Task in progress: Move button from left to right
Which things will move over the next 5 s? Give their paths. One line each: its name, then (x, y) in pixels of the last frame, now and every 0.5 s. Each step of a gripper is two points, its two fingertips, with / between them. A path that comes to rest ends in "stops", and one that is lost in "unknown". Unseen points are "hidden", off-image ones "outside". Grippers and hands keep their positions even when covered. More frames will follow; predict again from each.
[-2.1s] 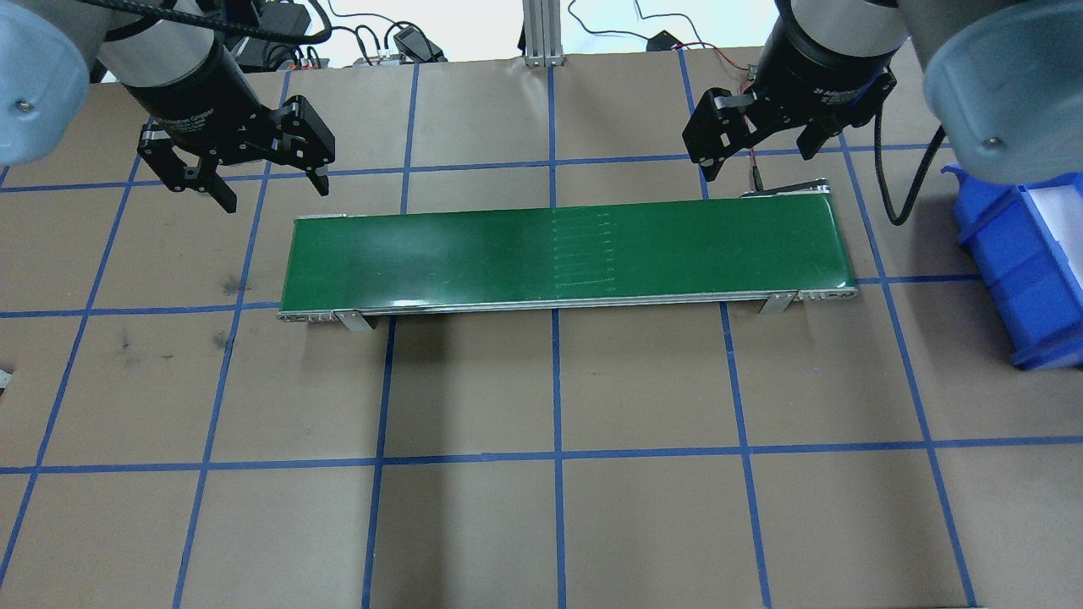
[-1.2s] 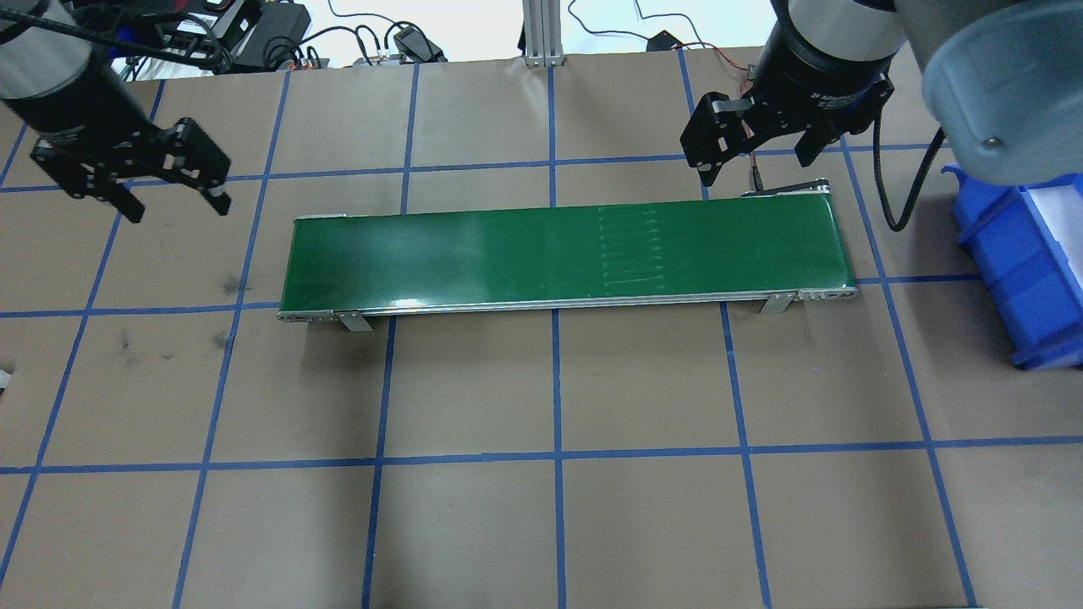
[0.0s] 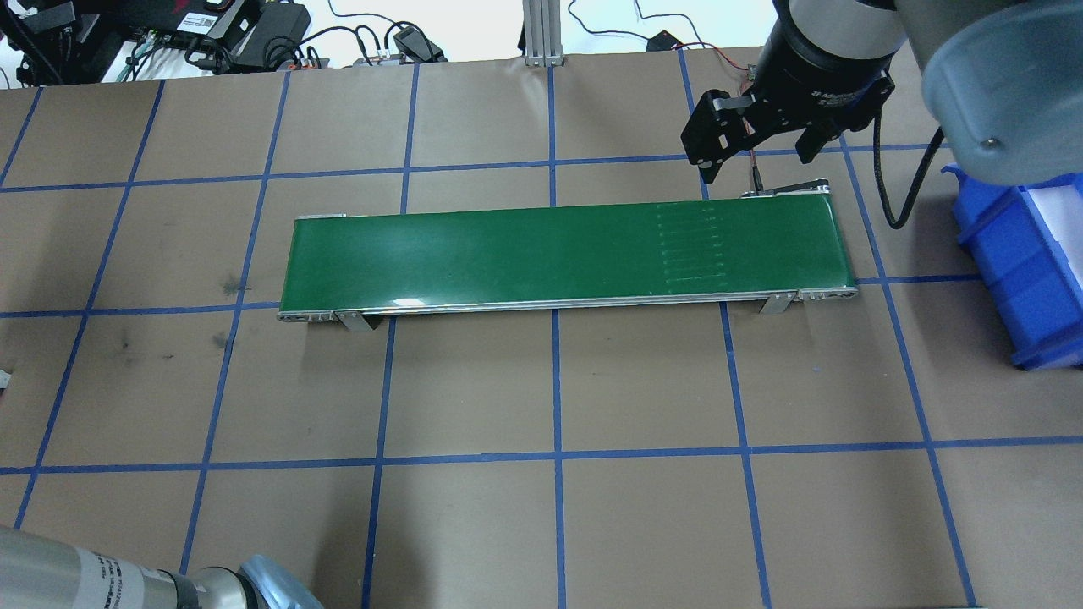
green push button with white and orange body: hidden hidden hidden hidden hidden hidden hidden hidden (87, 238) (214, 228) (302, 230)
robot's left gripper: outside outside outside outside outside outside outside outside (71, 218)/(86, 222) (204, 204)/(220, 205) (295, 219)/(310, 218)

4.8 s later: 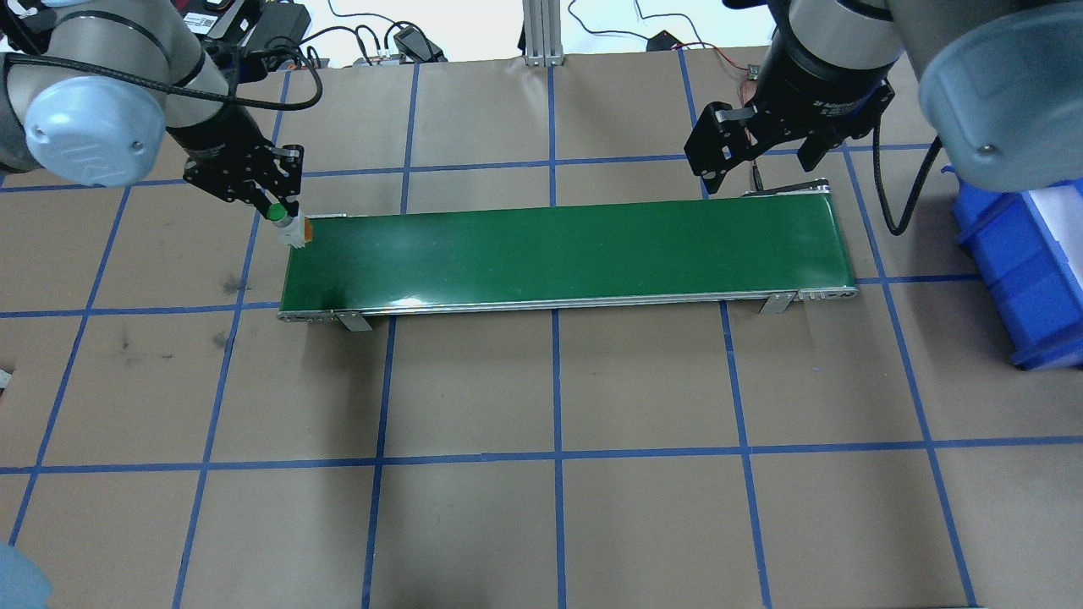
green push button with white and orange body: (291, 227) (322, 237) (323, 247) (322, 249) (332, 252) (350, 256) (374, 255) (398, 255) (425, 254) (454, 252) (476, 251)
robot's left gripper: (273, 211)/(289, 210) (306, 222)/(321, 221) (310, 227)/(322, 233) (314, 227)/(317, 239) (326, 231)/(324, 249) (337, 213)/(329, 266) (338, 213)/(330, 266) (337, 212)/(330, 265) (328, 216)/(335, 267) (313, 235)/(346, 272) (291, 228)/(351, 242)
robot's right gripper: (711, 182)/(801, 163) (722, 177)/(814, 155) (724, 199)/(815, 177) (724, 211)/(815, 189) (726, 207)/(817, 184) (727, 191)/(819, 167) (729, 188)/(820, 164) (725, 190)/(814, 164) (718, 180)/(804, 156) (706, 180)/(785, 159) (664, 195)/(734, 181)

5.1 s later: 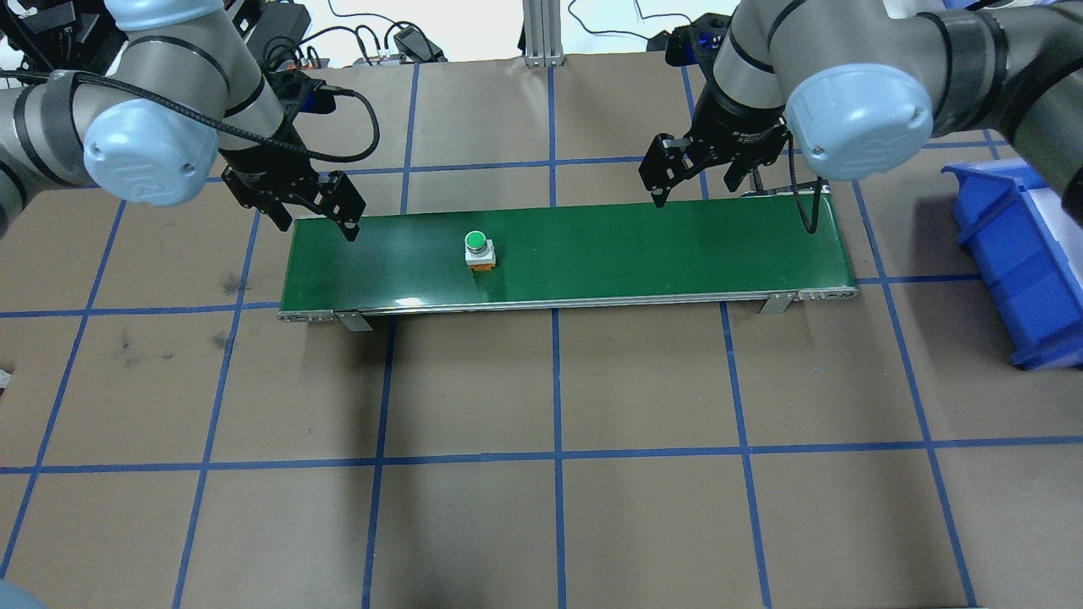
green push button with white and orange body: (479, 250) (508, 249) (530, 249) (557, 247) (583, 247) (609, 246) (634, 244) (661, 244) (684, 242) (711, 238) (746, 191)
robot's left gripper: (288, 224)/(350, 234) (272, 198)/(343, 195) (272, 165)/(348, 158) (277, 156)/(355, 148) stops
robot's right gripper: (658, 198)/(726, 186) (630, 209)/(693, 201) (626, 214)/(688, 207) (675, 212)/(737, 203) (700, 206)/(762, 203) (675, 205)/(734, 208) (652, 209)/(708, 218) (646, 209)/(702, 221) (677, 237)/(686, 239) (705, 242)/(705, 242) (737, 190)/(737, 190)

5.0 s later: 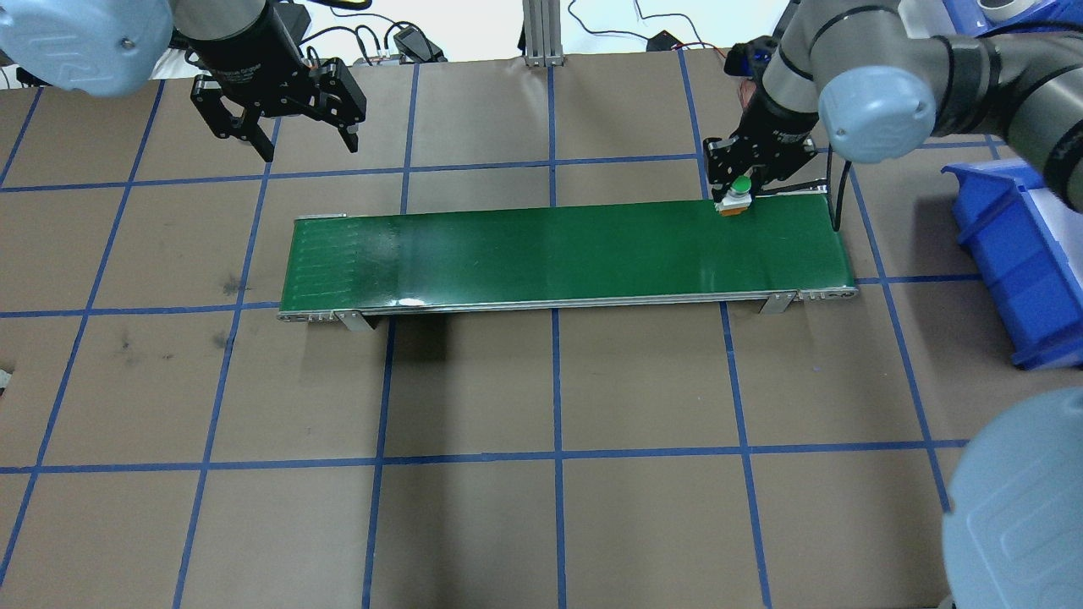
green push button with white and orange body: (734, 196) (886, 144) (1058, 120) hidden hidden (1073, 228) (1074, 238) (1076, 247) stops
robot's right gripper: (730, 197)/(730, 197) (879, 145)/(879, 145) outside outside outside outside (1066, 235)/(1068, 235) (1061, 249)/(1077, 247) (1046, 253)/outside (1060, 258)/outside outside

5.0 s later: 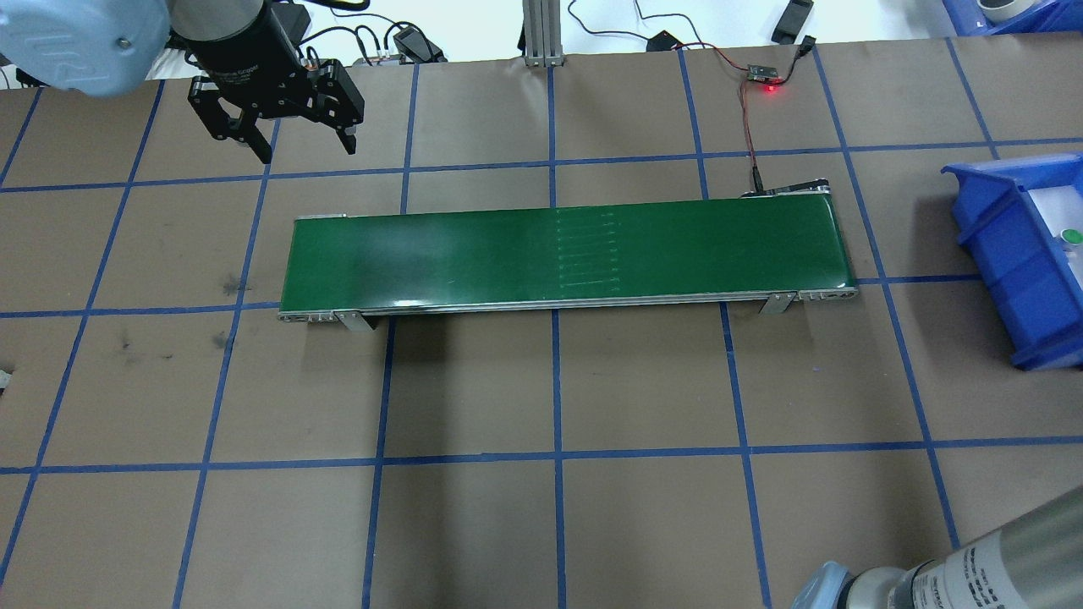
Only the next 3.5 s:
robot's left gripper: (271, 156)/(350, 148) (268, 154)/(347, 146) (238, 151)/(323, 145) (232, 163)/(319, 158) (236, 188)/(322, 183) (251, 183)/(335, 175) stops
robot's right gripper: outside (1055, 195)/outside (857, 173)/(951, 169) (730, 185)/(825, 182) (724, 187)/(819, 182) stops

